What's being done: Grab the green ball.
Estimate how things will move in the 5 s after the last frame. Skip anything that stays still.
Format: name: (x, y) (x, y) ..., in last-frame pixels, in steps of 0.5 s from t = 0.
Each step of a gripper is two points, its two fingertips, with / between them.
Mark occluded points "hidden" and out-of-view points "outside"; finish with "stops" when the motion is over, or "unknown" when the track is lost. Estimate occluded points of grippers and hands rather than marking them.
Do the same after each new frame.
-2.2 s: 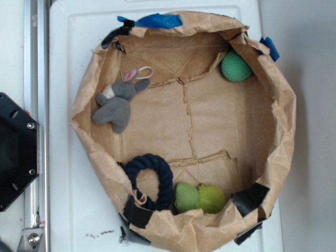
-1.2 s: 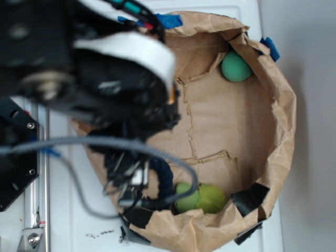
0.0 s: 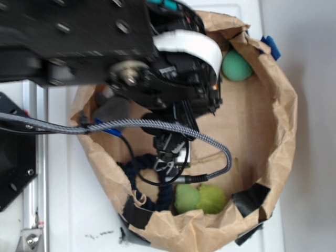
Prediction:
green ball: (236, 66) (236, 66) (236, 66) hidden hidden hidden hidden (240, 61) (241, 61) hidden (236, 73)
robot's right gripper: (179, 82)/(181, 138) (200, 89)/(199, 139) (223, 76)/(225, 124) (234, 70)/(237, 118) (221, 58)/(230, 105) (220, 44)/(233, 90) (225, 44)/(237, 90) (236, 50)/(246, 95) (242, 53)/(249, 83) (232, 66)/(234, 81) (225, 72)/(227, 85)

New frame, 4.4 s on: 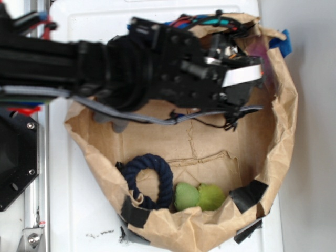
green ball: hidden (236, 73) (238, 71) (239, 65) (242, 60) hidden hidden hidden hidden hidden hidden
robot's right gripper: (235, 64)/(238, 81) (226, 71)/(228, 83) (220, 73)/(221, 90) (232, 52)/(237, 92) (235, 47)/(243, 92) (242, 42)/(250, 86) (246, 50)/(251, 81) (247, 57)/(251, 73) (246, 61)/(248, 74) (221, 77)/(223, 91) (190, 75)/(191, 91)

